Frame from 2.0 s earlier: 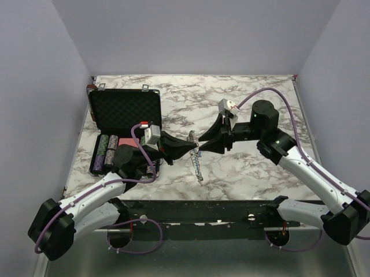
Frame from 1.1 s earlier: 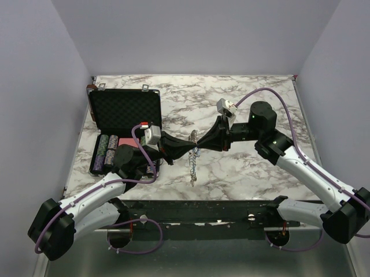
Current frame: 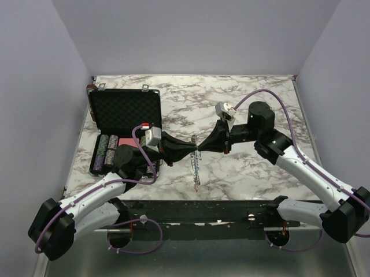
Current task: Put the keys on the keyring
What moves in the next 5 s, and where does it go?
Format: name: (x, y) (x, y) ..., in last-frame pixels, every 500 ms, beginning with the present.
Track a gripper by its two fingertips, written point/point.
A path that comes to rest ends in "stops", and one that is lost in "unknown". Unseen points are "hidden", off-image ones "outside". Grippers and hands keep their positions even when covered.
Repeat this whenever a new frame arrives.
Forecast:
metal keyring holder with blue handle: (195, 161) (199, 160) (204, 161) (205, 162) (206, 162) (206, 162) (201, 163) (202, 164) (201, 163) stops
key with blue tag: (199, 155) (203, 155) (208, 156) (209, 157) (209, 157) (209, 157) (205, 159) stops
key with red tag: (197, 188) (203, 187) (210, 186) (211, 187) (211, 188) (211, 188) (202, 189) (206, 191) (205, 189) (205, 188) (202, 187)
robot's left gripper: (197, 145)/(197, 146) (196, 142)/(197, 152) (195, 137)/(198, 153) (201, 146)/(203, 156) (203, 150)/(204, 155) (206, 152)/(206, 152) (203, 153)/(203, 153) (202, 154)/(202, 154) (202, 150)/(202, 150) stops
robot's right gripper: (198, 148)/(198, 148) (201, 148)/(201, 148) (205, 149)/(205, 149) (207, 151)/(207, 151) (207, 151)/(207, 151) (207, 151)/(207, 151) (207, 154)/(206, 148) (205, 154)/(204, 146) (202, 149)/(202, 147) (204, 147)/(204, 144) (204, 151)/(204, 148)

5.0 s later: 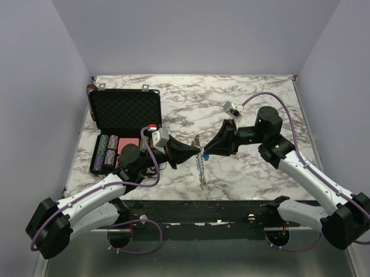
robot's right gripper: (204, 151)/(204, 148) (203, 152)/(203, 150) (202, 150)/(201, 145) (203, 144)/(203, 141) (203, 144)/(203, 143) (202, 146)/(202, 145) (202, 148)/(202, 147) (201, 148)/(201, 148) (201, 152)/(201, 152) stops

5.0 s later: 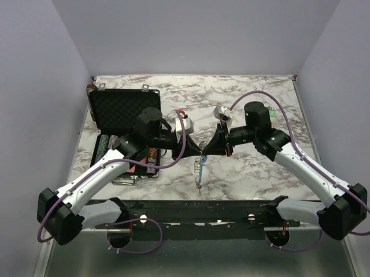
metal keyring holder with blue handle: (199, 164) (198, 165) (198, 164) (198, 161) (197, 159) (197, 158) (198, 159) (200, 156) (198, 158) stops
key with blue tag: (205, 159) (202, 160) (200, 158) (200, 156) (200, 154) stops
key with red tag: (199, 190) (198, 190) (204, 188) (207, 185) (204, 182) (202, 181) (206, 183) (216, 174) (209, 181) (196, 185) (201, 184)
robot's left gripper: (201, 151)/(201, 153) (201, 153)/(201, 153) (198, 154)/(198, 154) (193, 146)/(193, 146) (195, 146)/(195, 146) stops
robot's right gripper: (202, 152)/(202, 152) (202, 152)/(202, 152) (201, 153)/(201, 149) (202, 150)/(201, 145) (202, 149)/(201, 143) (201, 150)/(200, 145) (200, 149)/(200, 145) (200, 149)/(199, 143) (201, 148)/(200, 142) (201, 147)/(200, 140) (197, 146)/(197, 146)

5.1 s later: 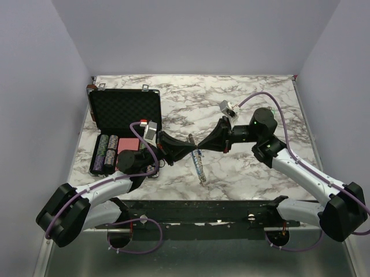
metal keyring holder with blue handle: (197, 159) (199, 160) (205, 160) (209, 161) (208, 159) (202, 163) (203, 161) (201, 160) (201, 162) (200, 161) (205, 160)
key with blue tag: (200, 153) (203, 154) (209, 153) (209, 154) (206, 155) hidden hidden hidden (203, 155) (205, 154) (212, 154)
key with red tag: (203, 184) (200, 188) (206, 184) (219, 184) (223, 175) (213, 178) (218, 179) (213, 182) (205, 187) (194, 185) (198, 182)
robot's left gripper: (196, 144)/(196, 144) (191, 137)/(195, 150) (198, 142)/(201, 153) (207, 148)/(207, 151) (206, 149)/(206, 149) (199, 154)/(199, 154) (199, 151)/(199, 151) (200, 150)/(200, 150) (200, 150)/(200, 150) (200, 146)/(202, 152) (196, 137)/(200, 149)
robot's right gripper: (197, 146)/(197, 146) (202, 147)/(202, 147) (207, 147)/(207, 147) (207, 149)/(207, 149) (206, 150)/(206, 147) (203, 153)/(202, 150) (203, 150)/(202, 147) (203, 152)/(203, 150) (203, 150)/(202, 149) (204, 149)/(204, 149) (209, 148)/(209, 148)

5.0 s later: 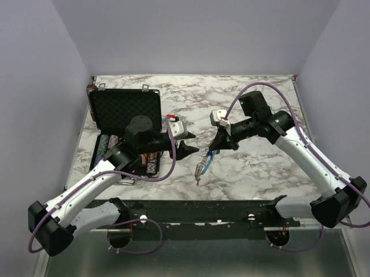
metal keyring holder with blue handle: (205, 160) (205, 160) (204, 161) (204, 160) (197, 161) (201, 160) (203, 150) (201, 149) (194, 154) (198, 146) (213, 111)
key with blue tag: (212, 154) (213, 155) (212, 156) (210, 156) (201, 156) (203, 154) (204, 150) (204, 146) (197, 152) (201, 144) (216, 110)
key with red tag: (198, 182) (197, 182) (194, 183) (197, 181) (190, 184) (205, 187) (217, 173) (209, 174) (191, 179) (195, 166) (214, 126)
robot's left gripper: (196, 137)/(200, 149) (209, 148)/(209, 154) (210, 148)/(210, 151) (210, 150)/(210, 150) (201, 150)/(201, 150) (199, 144)/(199, 144) (201, 141)/(201, 141) (200, 137)/(200, 137) (195, 146)/(195, 146) (200, 141)/(200, 141) (212, 88)/(212, 88)
robot's right gripper: (209, 148)/(209, 148) (211, 149)/(211, 149) (210, 149)/(210, 149) (210, 149)/(210, 149) (210, 148)/(210, 141) (206, 142)/(205, 138) (206, 142)/(205, 137) (211, 144)/(210, 136) (215, 153)/(214, 143) (220, 152)/(225, 140) (236, 142)/(248, 136)

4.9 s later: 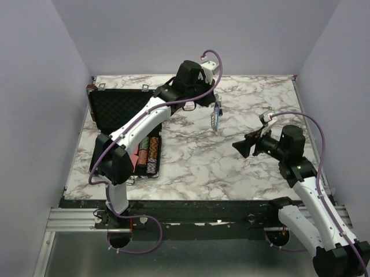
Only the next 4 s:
metal keyring holder with blue handle: (216, 113) (199, 101) (196, 106) (197, 111) (196, 115) stops
key with blue tag: (220, 111) (201, 103) (196, 106) (198, 110) (199, 118) stops
key with red tag: (216, 130) (205, 110) (209, 115) (210, 117) hidden hidden hidden hidden hidden
robot's left gripper: (214, 99)/(214, 99) (197, 91)/(197, 91) (192, 103)/(192, 103) (197, 111)/(197, 111) (193, 110)/(200, 110) (187, 115)/(196, 116) (168, 106)/(185, 113) (144, 125)/(162, 136) (139, 129)/(158, 140)
robot's right gripper: (233, 143)/(245, 135) (243, 139)/(256, 133) (245, 137)/(259, 132) (246, 136)/(260, 131) (249, 135)/(263, 130) (240, 143)/(250, 136) (241, 130)/(253, 122) (254, 111)/(272, 110) (258, 106)/(276, 107)

